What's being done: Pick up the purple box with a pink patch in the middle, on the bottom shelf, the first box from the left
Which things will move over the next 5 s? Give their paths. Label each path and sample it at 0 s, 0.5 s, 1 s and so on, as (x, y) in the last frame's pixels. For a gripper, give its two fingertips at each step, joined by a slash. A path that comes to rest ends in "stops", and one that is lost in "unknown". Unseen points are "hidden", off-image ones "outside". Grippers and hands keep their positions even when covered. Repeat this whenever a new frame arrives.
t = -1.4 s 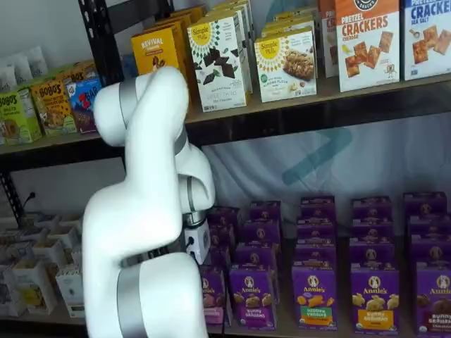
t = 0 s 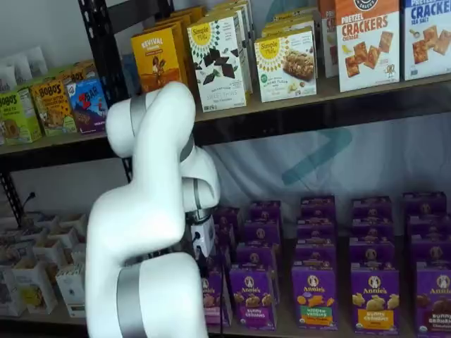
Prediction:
gripper: (205, 275)/(212, 254) (207, 280)/(215, 260) (208, 287)/(216, 267) (210, 289)/(217, 269) (210, 291)/(217, 270) (211, 291)/(217, 270) (211, 291)/(217, 271) (212, 290)/(217, 274) (212, 290)/(217, 275) (212, 290)/(216, 278) (213, 289)/(216, 279)

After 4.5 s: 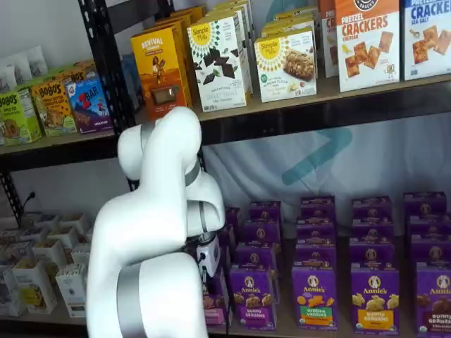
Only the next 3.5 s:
purple box with pink patch: (209, 297) (209, 298) (209, 298) (209, 297) (209, 298) (208, 297) (205, 294) (203, 289)
gripper: (212, 290)/(216, 278) (213, 289)/(216, 279) (213, 288)/(216, 279) (213, 287)/(216, 280) (213, 287)/(216, 280) (210, 287)/(213, 280) (208, 282)/(211, 274) (207, 276)/(210, 268)

